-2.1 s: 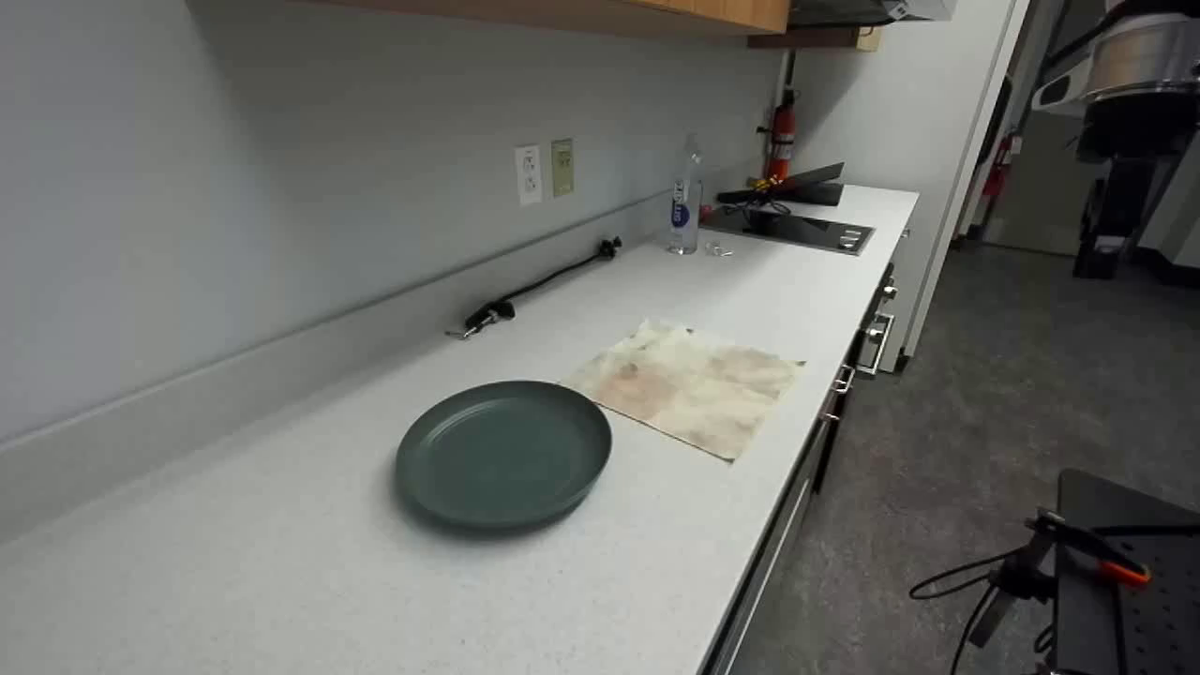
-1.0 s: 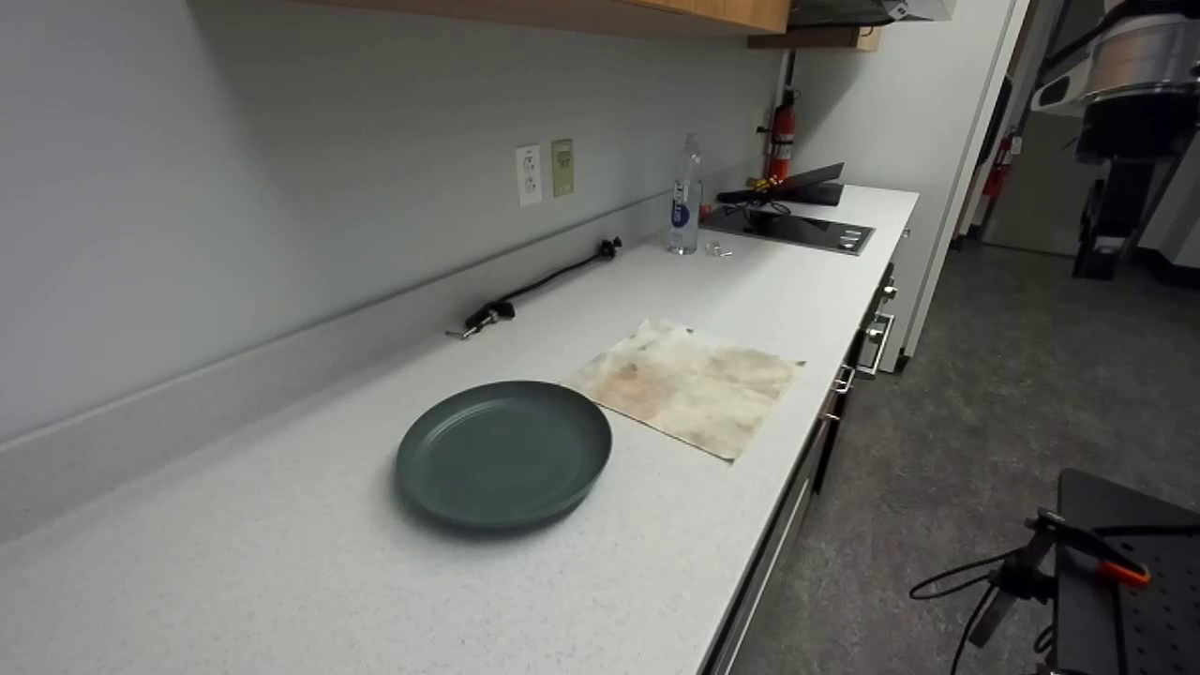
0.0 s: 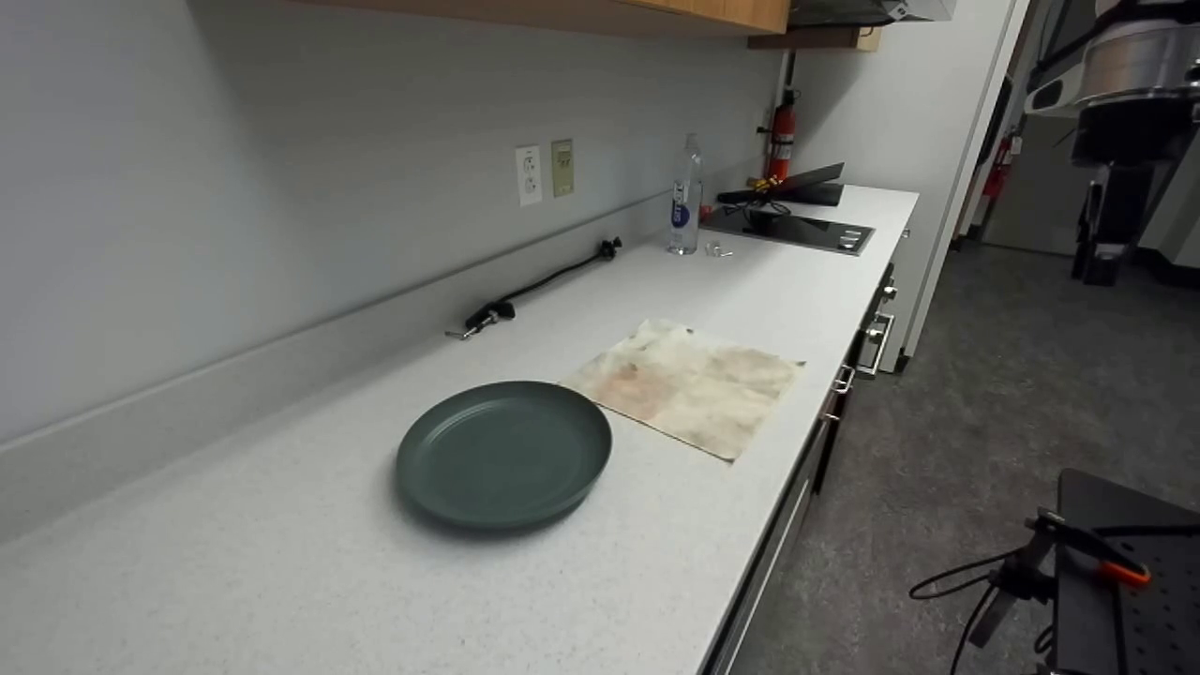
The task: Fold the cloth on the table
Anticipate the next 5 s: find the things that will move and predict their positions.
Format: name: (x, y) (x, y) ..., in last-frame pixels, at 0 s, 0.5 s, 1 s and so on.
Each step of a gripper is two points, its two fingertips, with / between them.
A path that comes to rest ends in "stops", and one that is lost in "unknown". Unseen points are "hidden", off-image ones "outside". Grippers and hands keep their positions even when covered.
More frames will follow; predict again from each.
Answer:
gripper: (1086, 276)/(1098, 283) (1079, 276)/(1093, 284) (1004, 280)/(1020, 301) (935, 310)/(948, 339) (933, 309)/(945, 338) (873, 323)/(876, 355) (812, 363)/(815, 401) (779, 396)/(782, 439) (750, 410)/(750, 453) (740, 413)/(736, 452) (739, 421)/(733, 460)

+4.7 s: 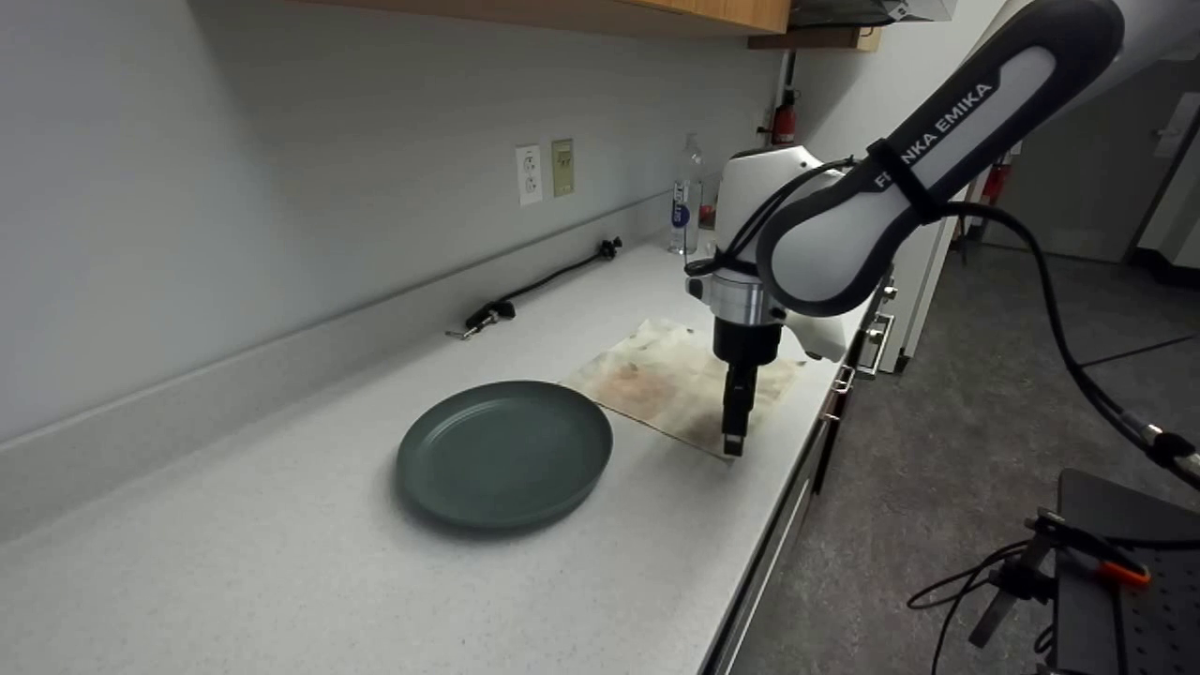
gripper: (739, 414)/(733, 452) (738, 423)/(733, 462) (737, 425)/(732, 462) (740, 417)/(733, 455) (745, 394)/(735, 428) (757, 386)/(746, 418) (770, 382)/(756, 413) (782, 388)/(756, 415) (785, 388)/(744, 404) (774, 364)/(723, 369) (792, 369)/(733, 365)

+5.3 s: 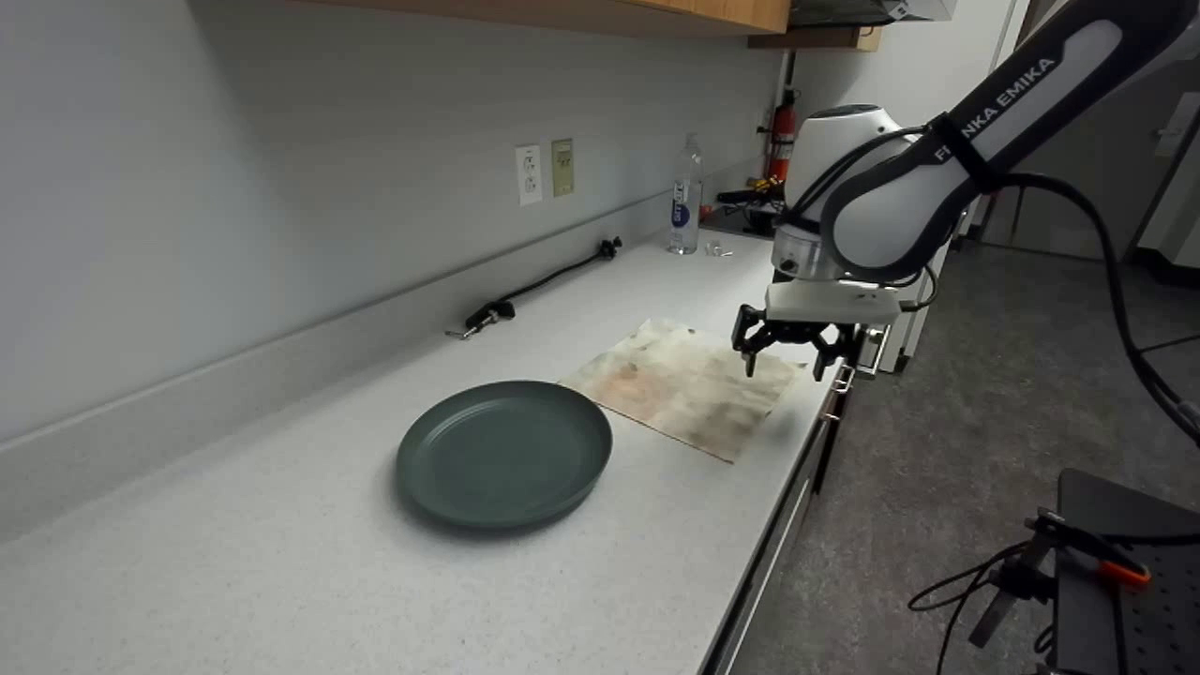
stained cream cloth: (686, 384) (686, 384) (686, 384) (686, 384) (686, 384) (687, 385) (687, 387) (700, 390) (735, 396) (748, 395) (743, 384)
gripper: (814, 377)/(752, 373) (810, 386)/(743, 381) (797, 392)/(732, 384) (788, 402)/(726, 391) (790, 405)/(730, 392) (784, 408)/(738, 397) (759, 400)/(747, 397) (762, 399)/(760, 399) (813, 402)/(811, 401) (821, 378)/(819, 378) (781, 331)/(779, 331)

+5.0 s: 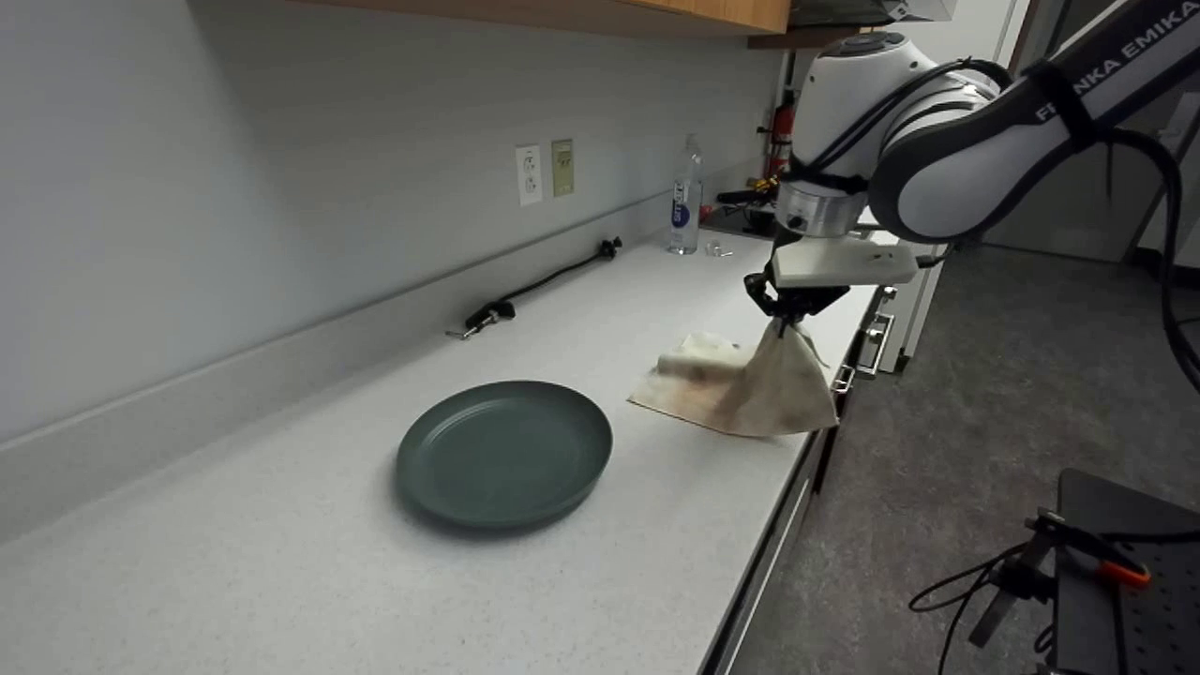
stained cream cloth: (743, 384) (728, 382) (713, 379) (708, 382) stops
gripper: (781, 331)/(779, 331) (741, 318)/(739, 319) (717, 332)/(716, 333) (689, 346)/(688, 347) (701, 344)/(681, 355) (700, 318)/(657, 341) (717, 324)/(671, 347) (753, 336)/(710, 355) (778, 331)/(738, 345) (784, 352)/(745, 366) (779, 368)/(742, 385)

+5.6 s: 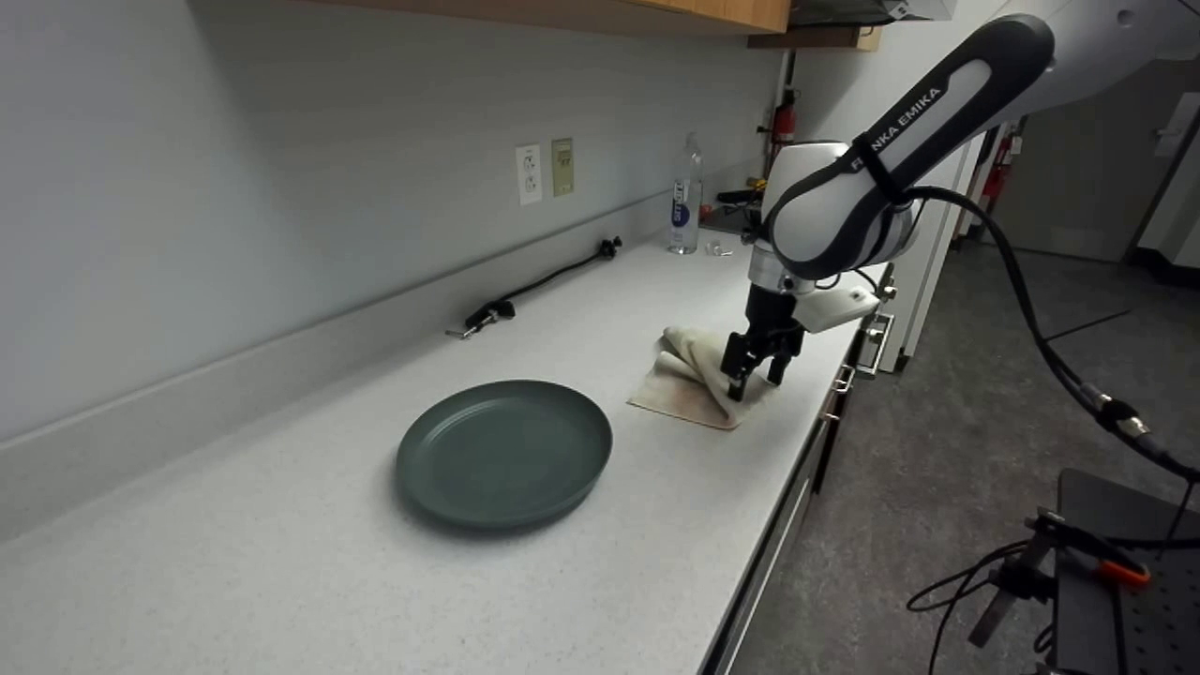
gripper: (773, 383)/(737, 399) (775, 385)/(742, 400) (765, 390)/(751, 397) (747, 384)/(746, 384) (712, 358)/(711, 359) (690, 381)/(686, 385) (686, 374)/(667, 396) (715, 362)/(698, 393) (738, 364)/(732, 394) (739, 392)/(733, 423) (726, 397)/(718, 430)

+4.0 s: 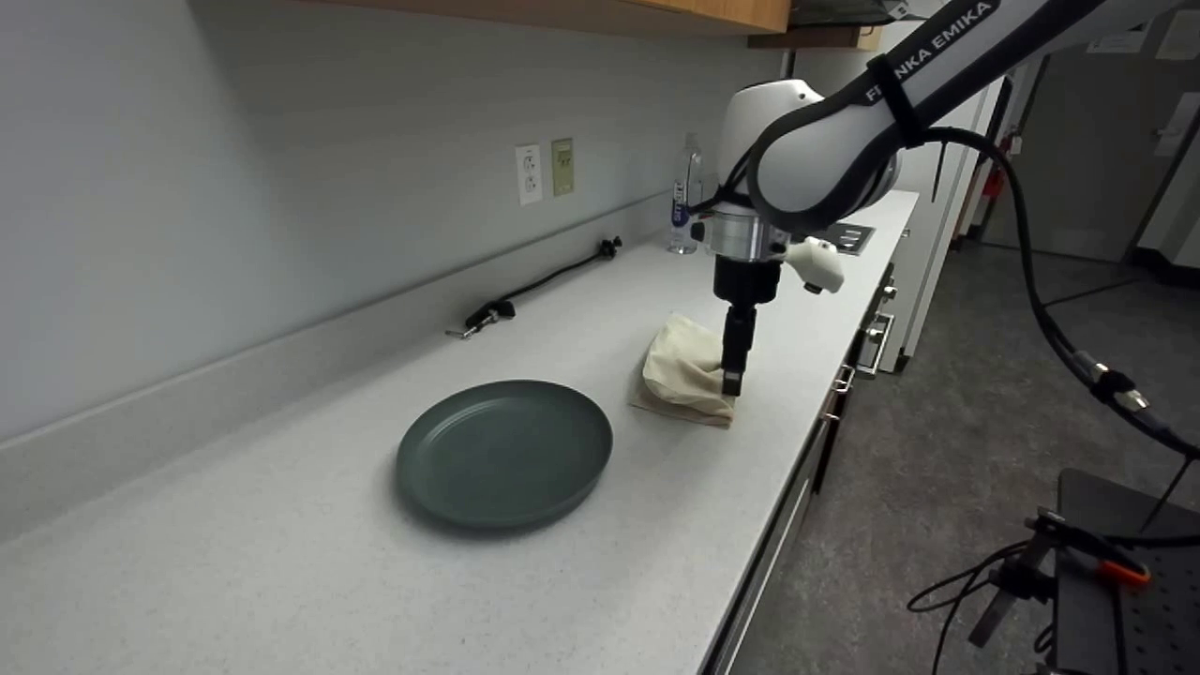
stained cream cloth: (688, 375) (688, 375) (688, 375) (688, 375) (691, 378) (697, 384) (706, 390) (717, 386) (724, 384) stops
gripper: (738, 364)/(732, 394) (739, 392)/(733, 423) (726, 397)/(718, 430) (725, 410)/(715, 443) (718, 422)/(713, 435) (719, 425)/(717, 430) (742, 405)/(740, 408) (753, 371)/(749, 372) (770, 362)/(766, 363) (783, 364)/(766, 369) (788, 345)/(756, 356)

